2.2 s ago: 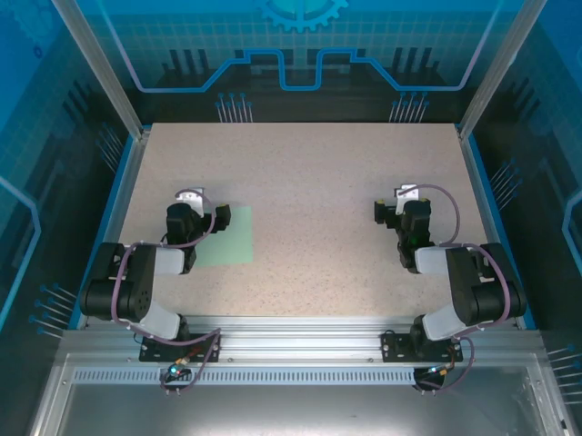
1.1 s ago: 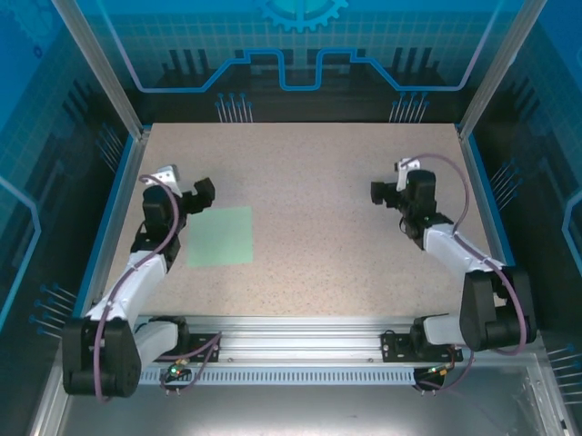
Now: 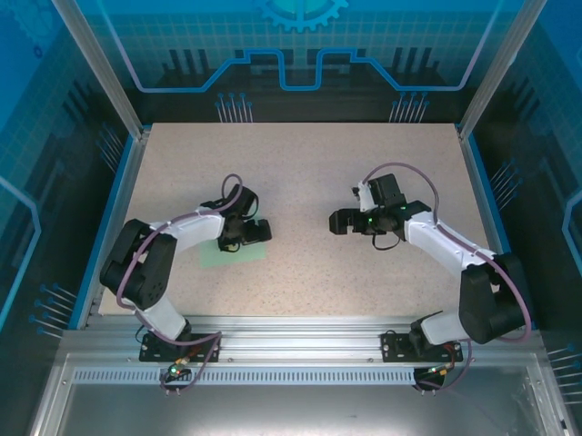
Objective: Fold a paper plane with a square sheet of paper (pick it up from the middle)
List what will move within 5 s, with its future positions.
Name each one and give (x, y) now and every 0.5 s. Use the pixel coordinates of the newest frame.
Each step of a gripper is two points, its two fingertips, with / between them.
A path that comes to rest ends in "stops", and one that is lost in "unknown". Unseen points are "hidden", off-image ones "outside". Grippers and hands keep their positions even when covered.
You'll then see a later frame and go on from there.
light green square paper: (233, 236) (279, 239) (279, 239) (279, 239) (289, 240) stops
robot's left gripper: (235, 244)/(264, 237) (286, 248)/(315, 243) (234, 235)/(261, 221) (215, 248)/(241, 231) (219, 253)/(245, 239) (218, 247)/(243, 234) (213, 247)/(238, 232) (216, 253)/(241, 238) stops
robot's right gripper: (333, 225)/(359, 225) (343, 235)/(372, 237) (303, 239)/(323, 238) (277, 256)/(296, 252) (307, 253)/(327, 250) (279, 238)/(306, 227) (277, 238)/(305, 230) (274, 241)/(303, 232) (273, 245)/(301, 235) stops

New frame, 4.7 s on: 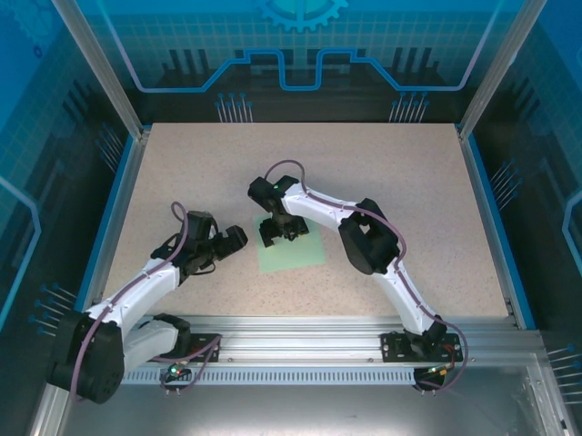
light green square paper: (289, 240) (289, 240) (289, 240) (288, 239) (289, 240) (291, 241) (290, 240) (291, 237) (288, 234) (303, 239) (317, 241)
robot's left gripper: (216, 252)/(241, 238) (216, 252)/(241, 238) (216, 252)/(242, 238) (216, 252)/(242, 238) (217, 251)/(242, 237) (218, 251)/(243, 237) (218, 251)/(243, 237) (217, 252)/(243, 238) (218, 250)/(244, 236) (236, 245)/(259, 233) (265, 249)/(290, 241)
robot's right gripper: (274, 245)/(297, 237) (273, 243)/(301, 233) (274, 246)/(301, 237) (276, 245)/(298, 238) (275, 245)/(300, 236) (272, 239)/(302, 232) (275, 240)/(299, 235) (282, 235)/(294, 232) (282, 226)/(291, 225) (303, 231)/(311, 234) (321, 235)/(339, 240)

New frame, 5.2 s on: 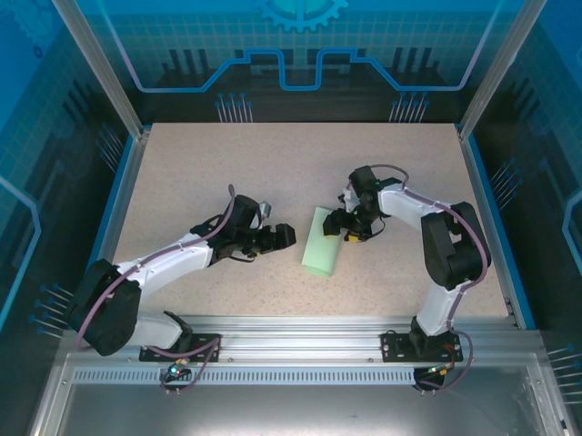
robot's left gripper: (271, 247)/(294, 240) (283, 244)/(302, 238) (287, 245)/(305, 240) (287, 246)/(305, 241) (288, 246)/(305, 241) (288, 245)/(305, 240) (288, 245)/(304, 240) (291, 245)/(303, 241) (308, 239)/(308, 239) (318, 242)/(318, 242) (316, 248)/(317, 248)
robot's right gripper: (327, 236)/(345, 240) (335, 244)/(354, 248) (333, 242)/(353, 247) (326, 241)/(346, 246) (330, 240)/(350, 245) stops

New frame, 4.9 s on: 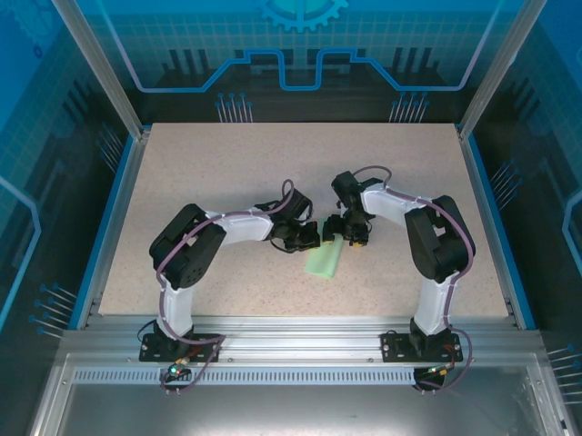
robot's right gripper: (330, 242)/(351, 245) (329, 241)/(350, 244) (332, 234)/(337, 236) (329, 247)/(333, 249) (333, 255)/(337, 257) (329, 248)/(333, 250) (331, 261)/(335, 263) (329, 268)/(333, 270) (327, 267)/(331, 269) (327, 276)/(331, 277) (330, 278)/(334, 280)

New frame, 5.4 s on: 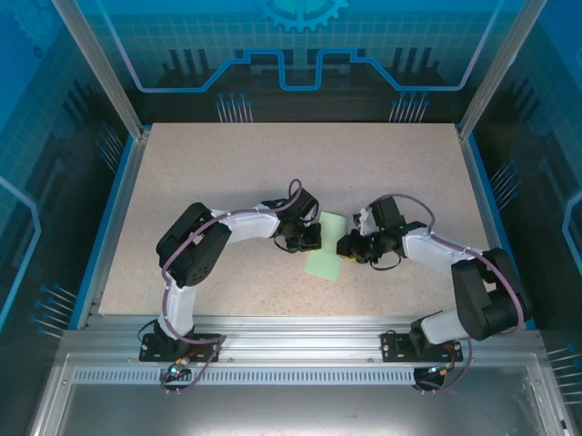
robot's left gripper: (317, 249)/(317, 249) (317, 249)/(317, 249) (317, 249)/(318, 249) (317, 249)/(318, 249) (317, 249)/(318, 249) (318, 249)/(318, 249) (318, 249)/(318, 249) (318, 249)/(318, 249) (313, 255)/(315, 254) (287, 243)/(294, 241) (282, 244)/(290, 242)
robot's right gripper: (335, 253)/(340, 255) (336, 250)/(341, 252) (337, 241)/(341, 243) (338, 241)/(343, 244) (337, 229)/(342, 231) (340, 229)/(345, 232) (345, 225)/(349, 228) (345, 215)/(349, 219) (347, 220)/(356, 225) (342, 232)/(359, 236) (332, 235)/(349, 237)

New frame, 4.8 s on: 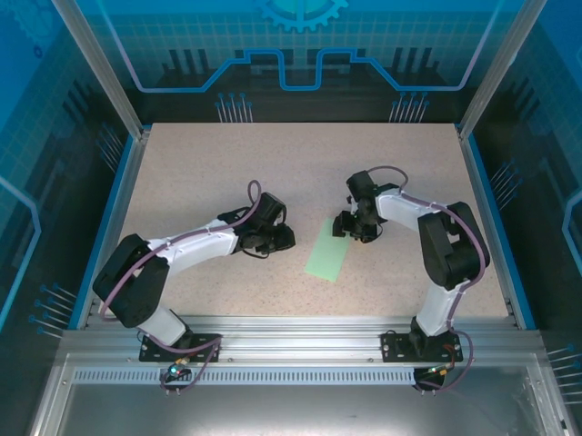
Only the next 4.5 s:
robot's left gripper: (283, 244)/(290, 242) (282, 245)/(289, 243) (280, 247)/(288, 245) (280, 247)/(288, 245) (280, 248)/(289, 245) (289, 252)/(299, 249) (293, 253)/(303, 250) (296, 252)/(307, 248) (301, 255)/(312, 251) (304, 256)/(315, 252)
robot's right gripper: (338, 236)/(355, 238) (329, 233)/(346, 234) (337, 229)/(356, 232) (330, 231)/(349, 233) (325, 230)/(344, 231) (325, 245)/(340, 249) stops

